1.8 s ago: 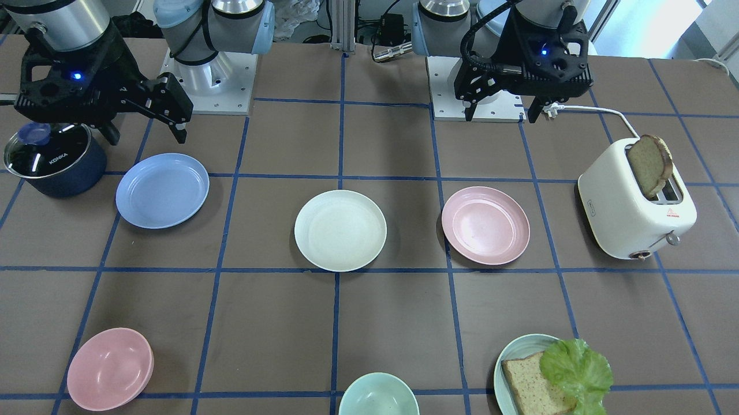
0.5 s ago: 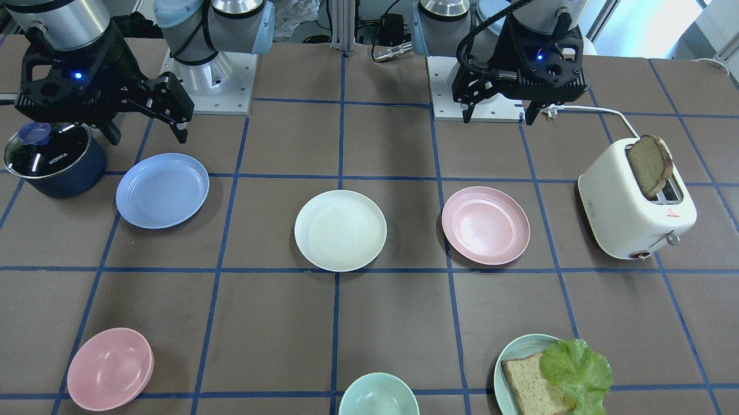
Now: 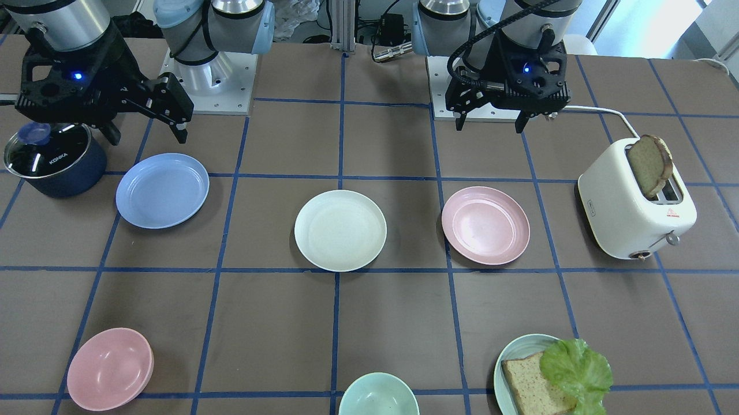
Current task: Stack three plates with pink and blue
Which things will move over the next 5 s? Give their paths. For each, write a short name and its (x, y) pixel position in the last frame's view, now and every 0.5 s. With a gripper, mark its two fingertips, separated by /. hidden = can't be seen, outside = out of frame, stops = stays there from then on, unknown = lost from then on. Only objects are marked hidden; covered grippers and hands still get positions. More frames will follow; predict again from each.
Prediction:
robot's left gripper: (515, 129)/(461, 127) (497, 149)/(455, 147) (473, 182)/(446, 181) (463, 189)/(443, 189) (461, 195)/(441, 194) (457, 208)/(438, 207) (454, 215)/(435, 214) (450, 221)/(437, 221) (447, 225)/(439, 225) (452, 228)/(449, 228) (447, 228)/(444, 228)
robot's right gripper: (183, 140)/(122, 141) (163, 154)/(105, 153) (130, 171)/(79, 167) (131, 181)/(85, 178) (140, 184)/(98, 181) (142, 185)/(102, 181) (139, 187)/(104, 184) (139, 189)/(107, 187) (135, 188)/(117, 188) (129, 189)/(127, 189) (121, 187)/(119, 187)

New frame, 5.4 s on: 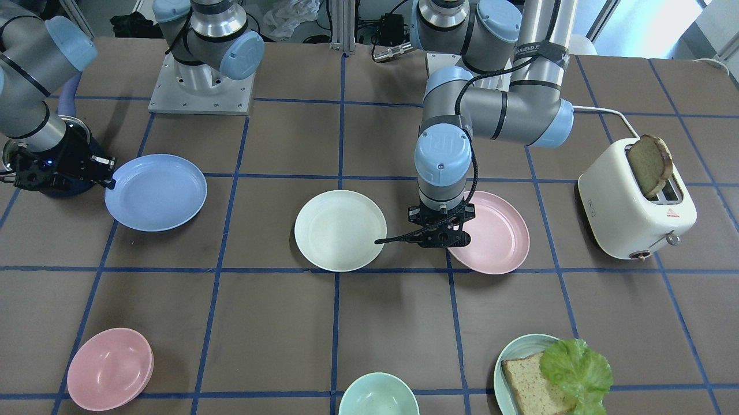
pink plate: (485, 233) (449, 230) (409, 229) (377, 225) (359, 221) (351, 221) (346, 223) (343, 226) stops
blue plate: (156, 193) (146, 191) (144, 191) (142, 192) (139, 193) (138, 192) (137, 192) (137, 191) (138, 191) (140, 190) (147, 188)
robot's left gripper: (438, 228)/(436, 229) (406, 229)/(404, 229) (364, 229)/(362, 230) (329, 228)/(326, 229) (313, 224)/(312, 225) (307, 224)/(305, 224) (301, 226)/(299, 227) (301, 229)/(300, 229) (299, 230)/(298, 231) (302, 230)/(298, 231) (316, 220)/(280, 229)
robot's right gripper: (110, 187)/(108, 186) (102, 186)/(100, 186) (101, 185)/(99, 185) (99, 185)/(97, 185) stops

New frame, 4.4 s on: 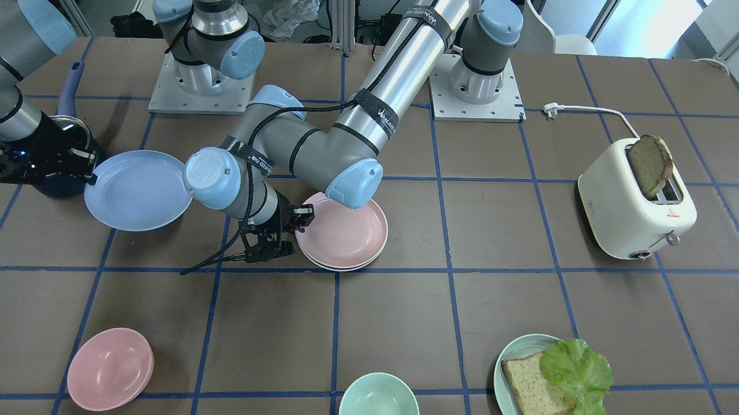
blue plate: (139, 190) (145, 188) (152, 186) (167, 187) (209, 195) (250, 204) (292, 213) (321, 219) (328, 220) (333, 222) (338, 226)
robot's left gripper: (301, 230)/(298, 231) (313, 223)/(284, 230) (322, 218)/(280, 228) (352, 215)/(301, 224) (404, 198)/(346, 201) (465, 173)/(402, 172) (516, 157)/(450, 156) (559, 150)/(491, 147) (570, 144)/(502, 139) (557, 136)/(494, 129) (544, 130)/(485, 123)
robot's right gripper: (94, 182)/(92, 182) (95, 182)/(93, 182) (97, 181)/(95, 181) (117, 174)/(115, 174) (155, 169)/(153, 169) (200, 181)/(198, 181) (249, 199)/(247, 199) (277, 202)/(275, 201) (286, 202)/(284, 202) (293, 205)/(291, 204) (298, 211)/(288, 209)

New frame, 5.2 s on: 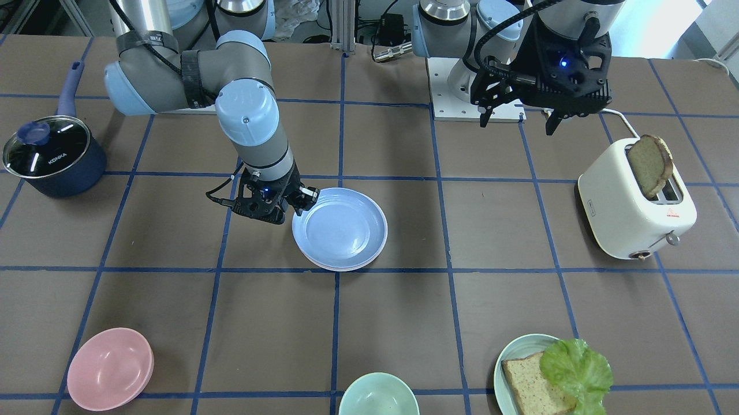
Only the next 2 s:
robot's right gripper: (300, 218)/(277, 212) (254, 220)/(218, 216) (208, 171)/(154, 166) (202, 149)/(141, 149) (193, 150)/(132, 149)

